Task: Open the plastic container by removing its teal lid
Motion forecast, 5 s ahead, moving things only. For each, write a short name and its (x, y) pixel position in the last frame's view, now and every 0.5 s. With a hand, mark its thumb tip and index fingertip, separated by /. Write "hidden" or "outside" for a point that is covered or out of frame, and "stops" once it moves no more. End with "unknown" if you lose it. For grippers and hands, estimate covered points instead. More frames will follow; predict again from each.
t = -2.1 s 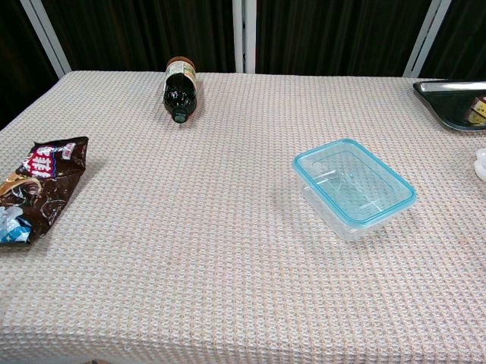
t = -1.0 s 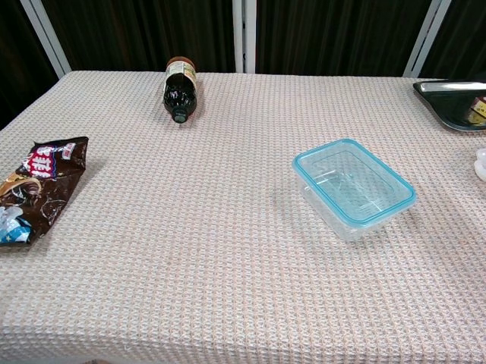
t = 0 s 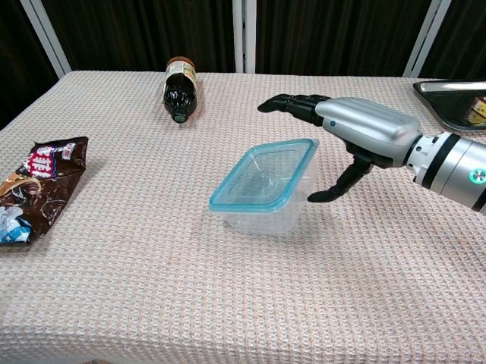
clear plastic container: (265, 187) (279, 199) (261, 182) (251, 163) (253, 162) (253, 163) (254, 172) stops
teal plastic lid: (264, 175) (280, 190) (261, 173) (250, 153) (252, 152) (252, 153) (254, 162) stops
left robot hand: outside outside outside outside outside outside outside outside (164, 179)/(240, 92) (216, 190)/(271, 122) (222, 193)/(269, 130)
right robot hand: (309, 199)/(259, 108) (336, 219)/(277, 123) (271, 207)/(217, 114) (235, 173)/(192, 89) (269, 119)/(235, 80) (283, 105)/(248, 90) (310, 119)/(274, 96) (345, 94)/(329, 29) (451, 48)/(456, 0) (451, 70)/(454, 0) (440, 89)/(439, 1)

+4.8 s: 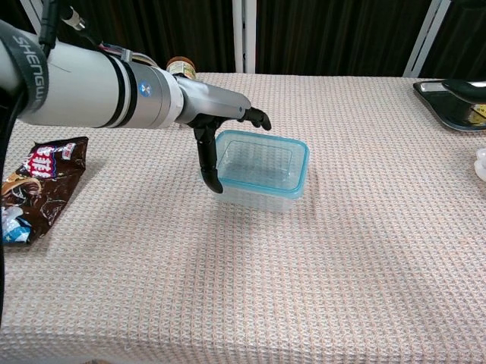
clear plastic container: (255, 172) (255, 172) (260, 174) (265, 178) (265, 180) (264, 181) stops
teal plastic lid: (255, 162) (255, 162) (260, 164) (266, 168) (266, 170) (265, 172) (264, 173) (263, 173) (262, 172) stops
left robot hand: (221, 192)/(269, 128) (224, 194)/(269, 133) (233, 196)/(273, 138) (241, 203)/(276, 142) (241, 205)/(277, 143) (240, 207)/(277, 145) (239, 208)/(277, 145) (237, 209)/(275, 146) (234, 210)/(273, 148) stops
right robot hand: (443, 83)/(448, 0) (434, 99)/(421, 3) (387, 158)/(359, 62) (337, 208)/(316, 121) (327, 210)/(305, 133) (319, 211)/(296, 143) (311, 213)/(288, 148) (305, 213)/(281, 149) (305, 208)/(281, 144) (306, 203)/(284, 139) (307, 198)/(287, 135)

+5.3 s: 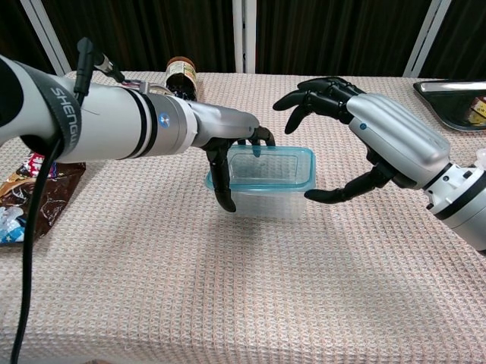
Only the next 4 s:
clear plastic container: (260, 182) (261, 184) (263, 184) (267, 186) (269, 198) stops
teal plastic lid: (261, 168) (262, 168) (264, 165) (273, 150) (317, 132) (442, 95) (421, 113) (394, 129) (394, 129)
left robot hand: (233, 211)/(272, 149) (233, 212)/(273, 149) (235, 212)/(276, 145) (228, 208)/(269, 139) (195, 186)/(237, 119) (136, 156)/(175, 88) (98, 149)/(129, 77) outside outside
right robot hand: (305, 194)/(287, 132) (302, 191)/(289, 136) (295, 174)/(286, 149) (300, 145)/(292, 141) (347, 91)/(331, 101) (453, 42)/(428, 67) (449, 57)/(432, 44) (442, 67)/(431, 4) outside

